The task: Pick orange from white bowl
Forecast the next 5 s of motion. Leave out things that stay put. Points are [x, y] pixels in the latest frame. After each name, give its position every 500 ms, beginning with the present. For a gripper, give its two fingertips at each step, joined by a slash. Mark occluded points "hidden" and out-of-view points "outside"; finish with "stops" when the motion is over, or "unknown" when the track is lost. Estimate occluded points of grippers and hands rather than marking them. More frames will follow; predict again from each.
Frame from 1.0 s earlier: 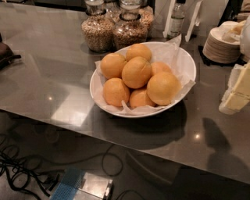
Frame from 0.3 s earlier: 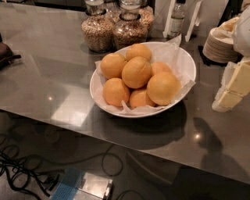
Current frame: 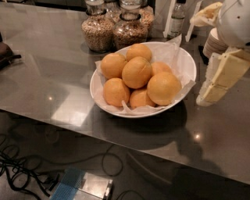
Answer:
robot gripper: [200, 103]/[191, 22] [167, 99]/[150, 17] [134, 96]/[121, 24] [119, 93]/[115, 33] [114, 89]/[117, 37] [111, 89]/[117, 37] [112, 87]/[125, 42] [112, 86]/[132, 45] [109, 84]/[130, 45] [111, 88]/[134, 50] [115, 90]/[138, 52]

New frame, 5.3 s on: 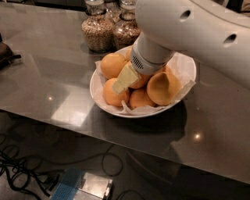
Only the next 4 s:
orange: [137, 72] [137, 72] [138, 72] [139, 69] [148, 53] [158, 37] [163, 31] [161, 30] [151, 38]
robot gripper: [117, 92]/[141, 54] [121, 89]/[142, 57] [125, 86]/[142, 60] [127, 80]/[143, 60] [134, 66]/[150, 44] [143, 53]/[158, 28] [149, 50]/[164, 21] [148, 50]/[162, 21] [141, 56]/[155, 25]

